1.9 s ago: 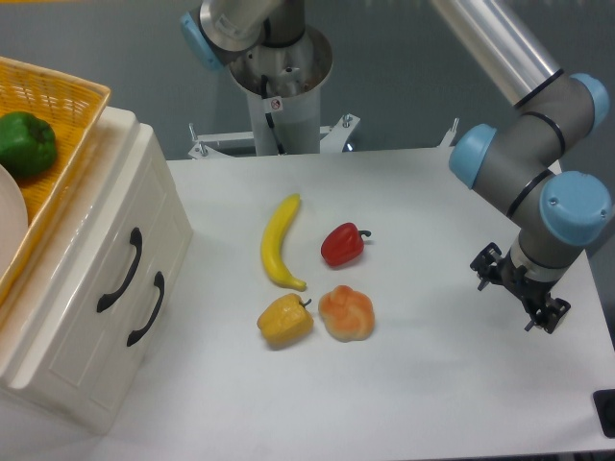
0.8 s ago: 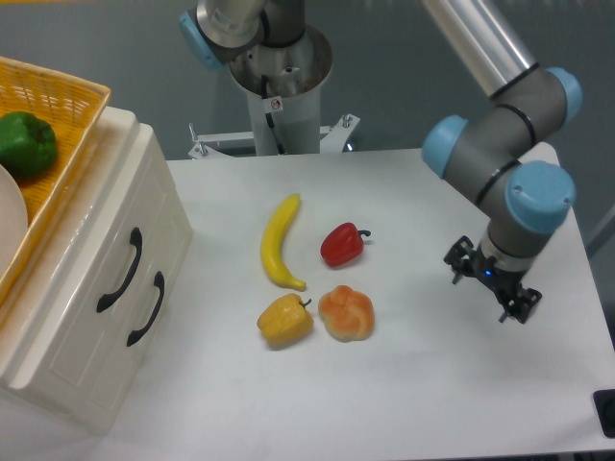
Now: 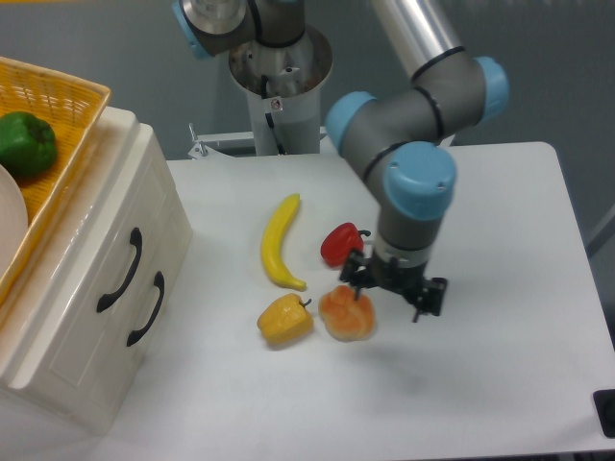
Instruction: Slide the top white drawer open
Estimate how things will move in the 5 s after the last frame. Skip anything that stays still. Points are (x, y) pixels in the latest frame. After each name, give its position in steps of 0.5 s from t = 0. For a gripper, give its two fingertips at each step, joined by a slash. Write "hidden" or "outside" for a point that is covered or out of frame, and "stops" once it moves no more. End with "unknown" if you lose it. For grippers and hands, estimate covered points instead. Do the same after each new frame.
gripper: (411, 316)/(357, 297) (343, 317)/(285, 301) (287, 292)/(229, 277) (245, 284)/(188, 264) (213, 283)/(156, 261) (199, 283)/(142, 261) (188, 284)/(132, 262) (184, 284)/(128, 263) (183, 288)/(127, 267) (191, 295)/(135, 273) (200, 297)/(145, 276)

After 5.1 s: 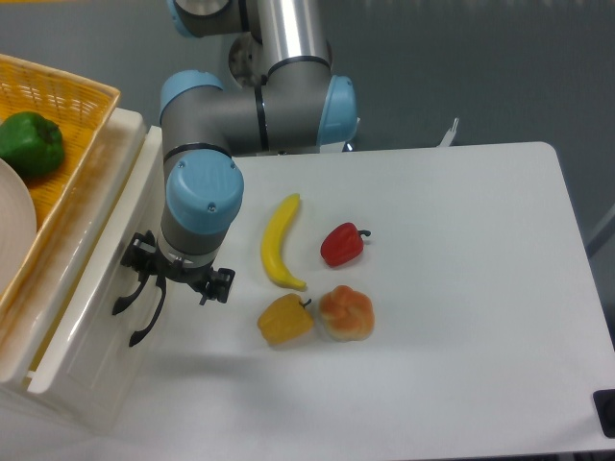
white drawer with black handle: (99, 271) (103, 272) (109, 273) (120, 276) (133, 279) (140, 281) (143, 281) stops
gripper: (201, 297)/(146, 276) (214, 299)/(159, 278) (226, 301)/(170, 281) (256, 304)/(200, 285) (281, 311)/(224, 292) (299, 313)/(243, 295) (307, 314)/(251, 297) (305, 316)/(250, 299) (303, 319)/(248, 302) (302, 317)/(248, 300) (298, 315)/(246, 299)

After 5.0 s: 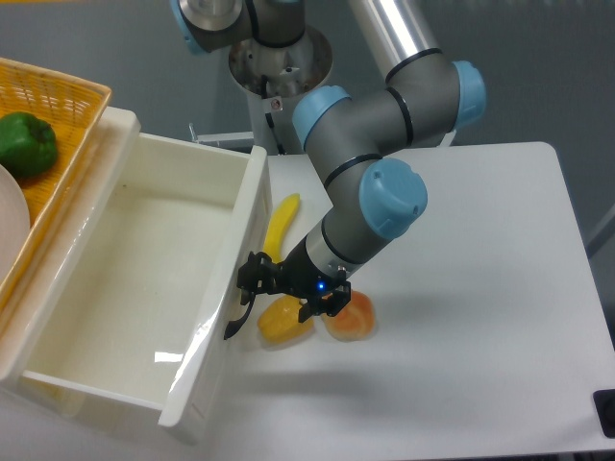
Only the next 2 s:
gripper: (298, 315)/(246, 299) (297, 314)/(245, 300) (292, 313)/(241, 299) (300, 311)/(249, 298) (355, 326)/(297, 310)

